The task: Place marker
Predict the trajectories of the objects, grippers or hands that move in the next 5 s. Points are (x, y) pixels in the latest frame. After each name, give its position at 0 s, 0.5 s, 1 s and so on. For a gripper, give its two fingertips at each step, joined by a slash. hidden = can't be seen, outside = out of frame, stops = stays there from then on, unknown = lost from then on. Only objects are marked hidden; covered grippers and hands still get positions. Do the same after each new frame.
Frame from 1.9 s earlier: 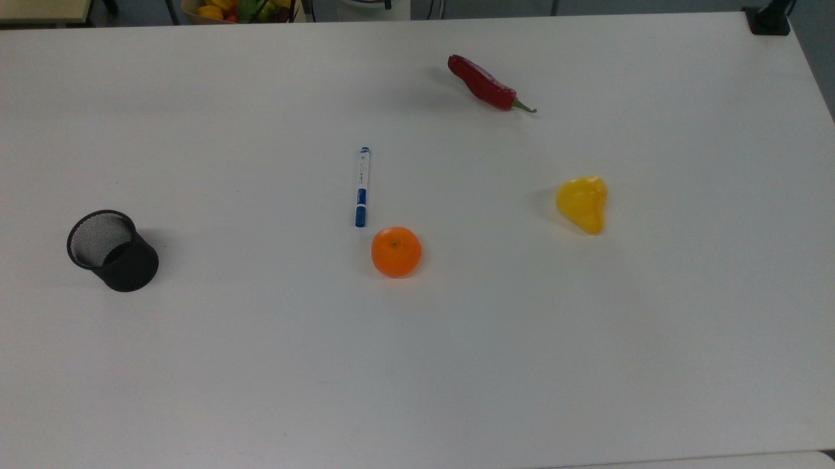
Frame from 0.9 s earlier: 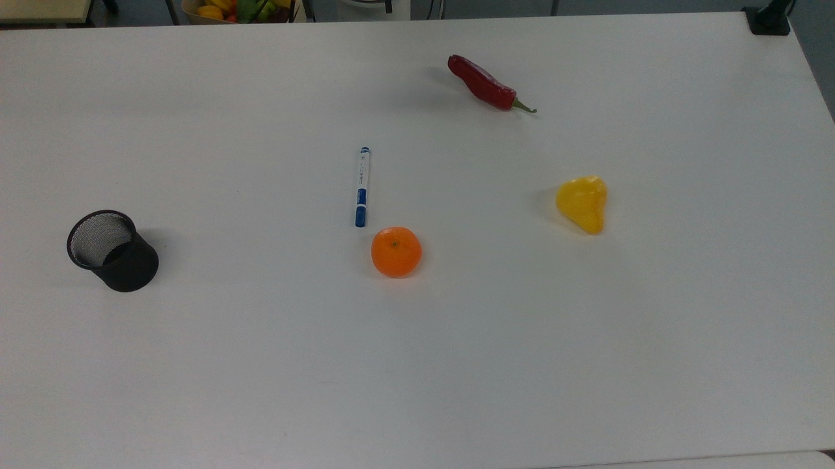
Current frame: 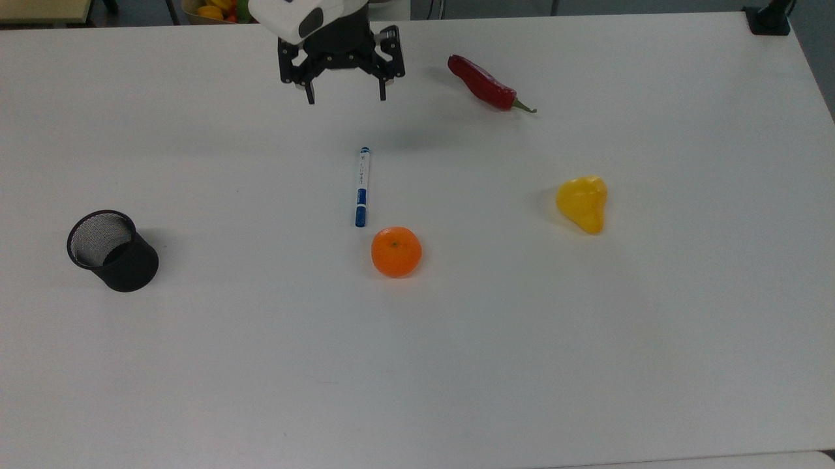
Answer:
white marker with blue cap: (363, 186) (363, 186) (363, 186) (363, 186) (361, 187) (354, 187) (346, 179) (318, 140) (303, 96) (258, 75) (152, 99)
gripper: (314, 100)/(378, 97) (308, 149)/(370, 148) (314, 174)/(368, 175) (325, 184)/(368, 183) (338, 190)/(370, 189) (350, 190)/(359, 190) (341, 186)/(351, 186) (313, 147)/(324, 148) (300, 98)/(312, 99) (250, 76)/(262, 77) (139, 93)/(152, 96)

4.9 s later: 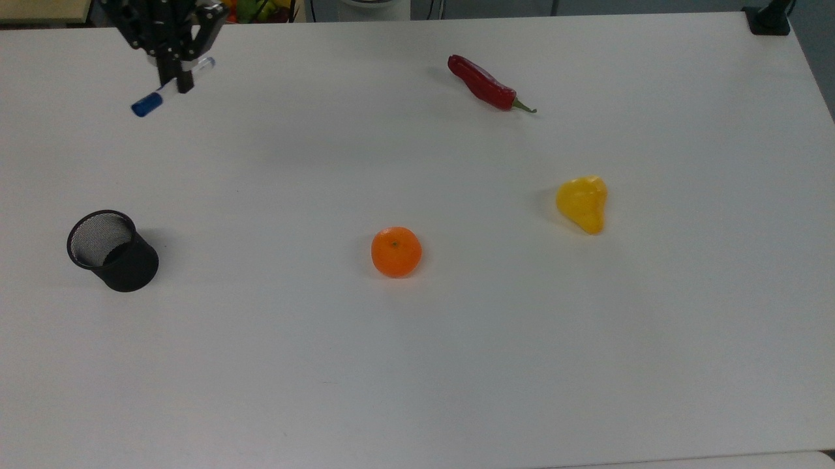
white marker with blue cap: (174, 87) (73, 145) (37, 193) (56, 221) (76, 244) (98, 236) (99, 246) (100, 253) stops
gripper: (166, 87)/(178, 90) (66, 141)/(78, 145) (31, 191)/(41, 197) (56, 235)/(65, 240) (72, 245)/(81, 251) (67, 241)/(91, 255) (53, 223)/(105, 253) (13, 167)/(63, 199) (63, 61)/(115, 85) outside/(240, 3) outside

